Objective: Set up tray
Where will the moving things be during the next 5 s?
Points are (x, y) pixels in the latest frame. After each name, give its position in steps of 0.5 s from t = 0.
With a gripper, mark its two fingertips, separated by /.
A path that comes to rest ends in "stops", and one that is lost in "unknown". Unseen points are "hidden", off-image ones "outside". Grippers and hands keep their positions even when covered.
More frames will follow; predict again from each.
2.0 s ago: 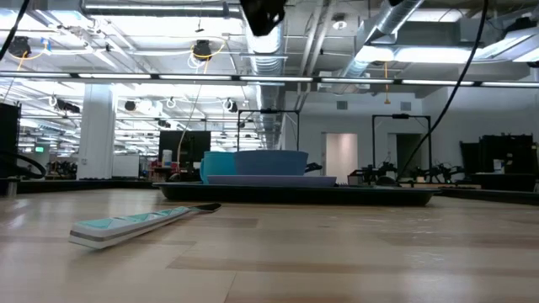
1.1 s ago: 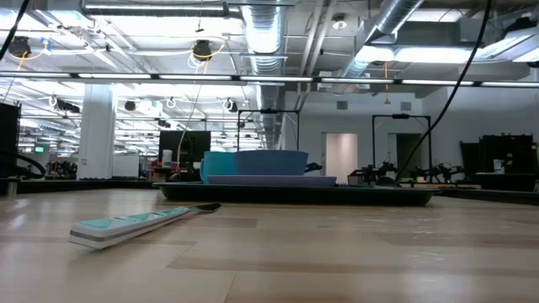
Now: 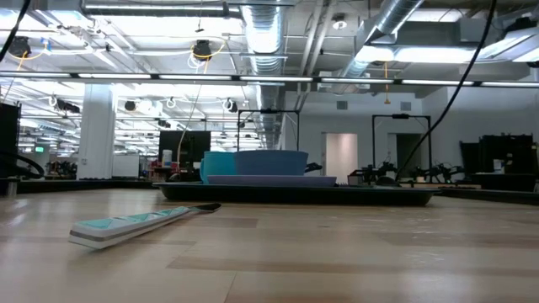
green-handled spoon: hidden hidden hidden (215, 6) (260, 30) (323, 65) (355, 131) (355, 173) (357, 178) stops
robot's right gripper: outside outside outside outside (259, 44)/(262, 49) (332, 83)/(336, 85) (362, 143)/(367, 145) (362, 182)/(368, 185) stops

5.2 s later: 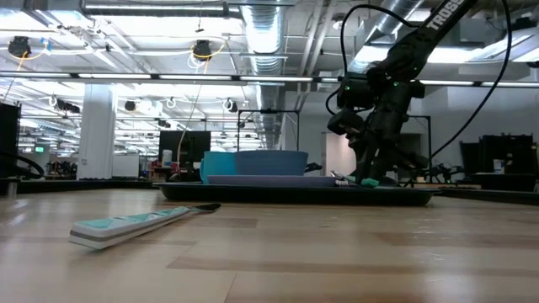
green-handled spoon: (355, 179) (354, 182) (349, 186) (343, 186) stops
black tray: (297, 194) (297, 194) (293, 194) (286, 194) stops
lavender plate: (271, 182) (271, 182) (267, 182) (260, 182) stops
blue bowl: (271, 166) (271, 166) (267, 166) (260, 165) stops
robot's right gripper: (359, 185)/(365, 188) (360, 186)/(366, 189) (344, 199)/(350, 202) (342, 196)/(350, 199) (335, 193)/(348, 199) (335, 171)/(350, 178) (291, 116)/(305, 131) (188, 100)/(202, 117) (143, 78)/(160, 94) (157, 119)/(173, 132) (111, 158)/(127, 172)

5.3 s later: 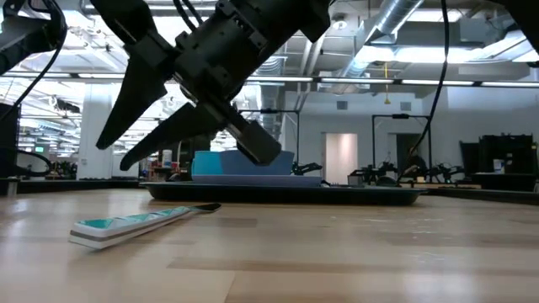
robot's right gripper: (105, 148)/(121, 163) (179, 155)/(197, 166) (183, 155)/(201, 166) (171, 176)/(188, 186) (173, 196)/(191, 206) (167, 192)/(198, 209) (175, 201)/(211, 220) (169, 202)/(193, 216) (179, 201)/(209, 216) (337, 145)/(346, 141) (330, 22)/(337, 23)

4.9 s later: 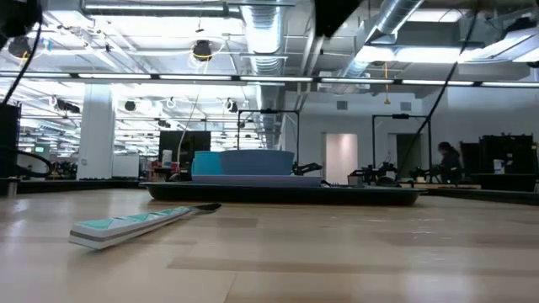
knife with patterned handle: (139, 225) (139, 225) (139, 225) (139, 225) (139, 225) (139, 225) (139, 225) (139, 225) (140, 225) (184, 162) hidden
robot's left gripper: outside outside (197, 109)/(220, 91) (221, 133)/(254, 121) (175, 155)/(217, 146) (155, 183)/(195, 180) (168, 202)/(204, 203) (152, 234)/(188, 239) (175, 238)/(177, 239) (209, 165)/(210, 165) (321, 3)/(323, 2)
robot's right gripper: (318, 47)/(325, 46) outside outside outside outside outside outside outside outside outside outside

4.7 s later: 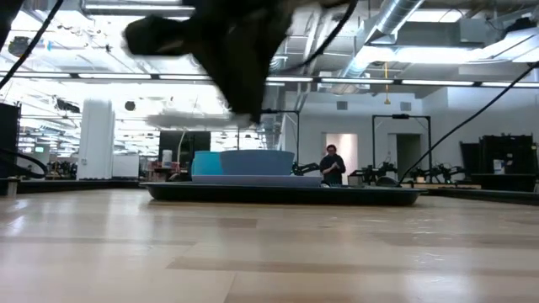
robot's left gripper: (242, 124)/(243, 124) outside outside outside outside outside outside outside outside outside outside

